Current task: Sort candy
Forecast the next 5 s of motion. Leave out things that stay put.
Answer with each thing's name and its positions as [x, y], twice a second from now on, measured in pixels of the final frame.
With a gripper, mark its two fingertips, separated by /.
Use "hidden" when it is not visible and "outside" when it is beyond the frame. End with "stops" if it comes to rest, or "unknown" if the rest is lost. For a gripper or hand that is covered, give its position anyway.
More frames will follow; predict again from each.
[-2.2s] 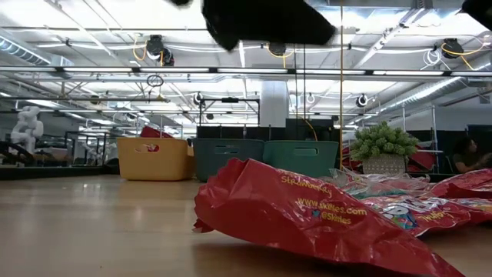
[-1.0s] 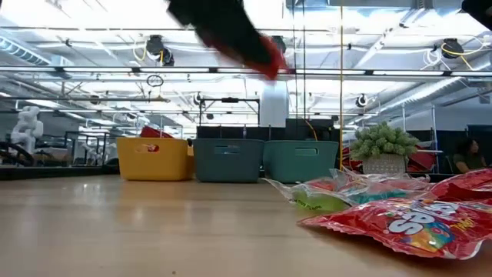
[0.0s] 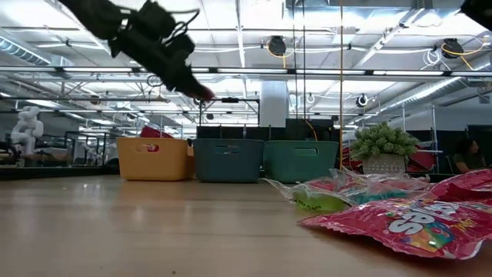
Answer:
red Skittles packet: [200, 93] [190, 103] hidden hidden hidden hidden hidden hidden hidden hidden hidden
red Skittles packet: [407, 227] [407, 227] [407, 227] [407, 227] [407, 227] [407, 227] [410, 228] [420, 233] stops
green candy in clear wrapper: [317, 199] [317, 199] [317, 199] [317, 199] [317, 199] [317, 199] [318, 200] [316, 180] [291, 89] hidden hidden
robot's left gripper: [208, 95]/[208, 95] [189, 112]/[191, 109] [182, 118]/[187, 113] [199, 108]/[202, 103] [233, 41]/[235, 32] [274, 22]/[274, 2] [329, 153]/[336, 150] [320, 250]/[322, 254] [295, 63]/[295, 62] [254, 87]/[254, 86] [238, 99]/[244, 94]
robot's right gripper: [479, 4]/[479, 4] [459, 5]/[459, 5] [438, 14]/[438, 14] [440, 15]/[440, 15] outside outside outside outside outside outside outside

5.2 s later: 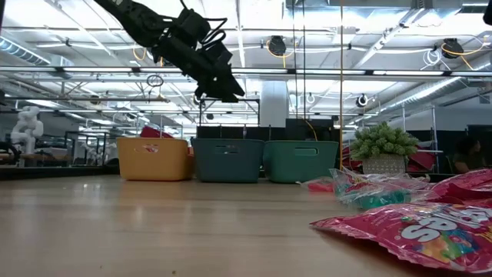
red candy in clear wrapper: [323, 185] [323, 185] [323, 185] [323, 185] [324, 186] [294, 85] [238, 79] hidden hidden hidden hidden
robot's left gripper: [237, 99]/[244, 94] [247, 94]/[252, 87] [288, 67]/[287, 61] [329, 155]/[332, 155] [340, 197]/[344, 199] [300, 83]/[300, 83] [241, 78]/[242, 78] [236, 107]/[241, 102] [234, 107]/[240, 103] [263, 82]/[266, 75] [295, 80]/[295, 69]

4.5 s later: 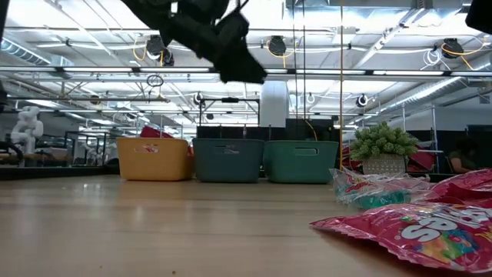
teal candy in clear wrapper: [351, 189] [351, 189] [351, 189] [352, 192] [314, 163] [266, 124] [237, 102] hidden hidden hidden hidden
teal candy in clear wrapper: [383, 199] [383, 199] [383, 199] [393, 199] stops
robot's left gripper: [263, 82]/[266, 75] [295, 80]/[295, 69] [345, 134]/[354, 121] [354, 204]/[367, 203] [360, 88]/[360, 88] [270, 57]/[270, 57] [229, 110]/[229, 110] [219, 118]/[225, 113] [226, 115]/[231, 109] [260, 80]/[262, 70] [293, 75]/[302, 63]

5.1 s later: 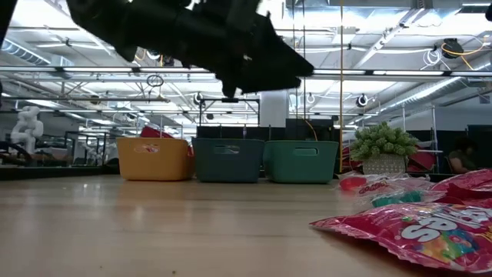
teal candy in clear wrapper: [396, 199] [396, 199] hidden [347, 92] [237, 92] hidden hidden hidden hidden hidden hidden
robot's left gripper: [300, 81]/[311, 68] [386, 130]/[419, 120] [384, 221]/[419, 233] [356, 116]/[357, 115] [247, 103]/[248, 103] [227, 117]/[234, 115] [228, 114]/[237, 111] [228, 114]/[237, 111] [228, 114]/[237, 111] [231, 110]/[239, 106] [255, 86]/[259, 80]

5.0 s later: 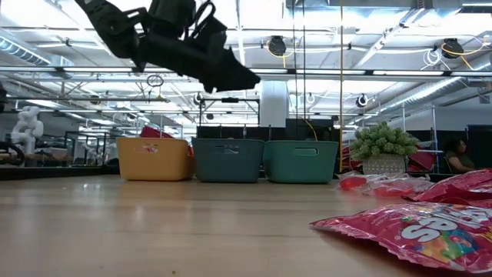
red candy in clear wrapper: [394, 188] [394, 188] [398, 184] [402, 181] [405, 178] hidden hidden hidden hidden hidden hidden
robot's left gripper: [255, 86]/[259, 80] [275, 60]/[279, 49] [352, 96]/[366, 90] [398, 186]/[424, 192] [401, 133]/[403, 133] [316, 54]/[316, 53] [245, 108]/[246, 107] [232, 121]/[239, 115] [238, 108]/[245, 105] [248, 101]/[254, 97] [260, 88]/[261, 79]
robot's right gripper: outside outside outside outside outside outside [489, 0]/[489, 0] [464, 18]/[464, 18] [464, 17]/[464, 17] [461, 19]/[461, 19] [457, 21]/[457, 21]

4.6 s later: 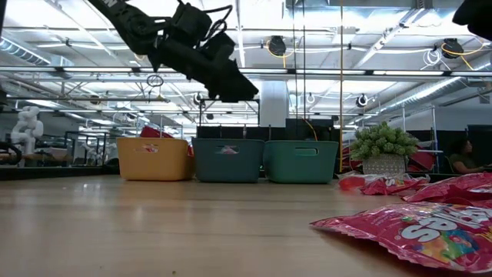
red candy in clear wrapper: [354, 182] [354, 182] [353, 181] [351, 175] [349, 169] [334, 148] [268, 70] hidden hidden hidden hidden
robot's left gripper: [253, 97]/[257, 91] [259, 90]/[261, 81] [208, 78]/[208, 67] [192, 62]/[188, 49] [186, 64]/[181, 50] [186, 62]/[180, 48] [186, 63]/[182, 49] [186, 75]/[183, 64] [188, 77]/[187, 67] [190, 69]/[189, 58] [189, 43]/[189, 28]
robot's right gripper: [458, 20]/[458, 20] [451, 24]/[451, 24] [414, 45]/[414, 47] [348, 101]/[360, 107] [350, 183]/[359, 181] [348, 136]/[348, 136] [276, 61]/[276, 61] [239, 99]/[243, 100] [243, 91]/[255, 96] [306, 71]/[316, 75] [377, 56]/[386, 69]

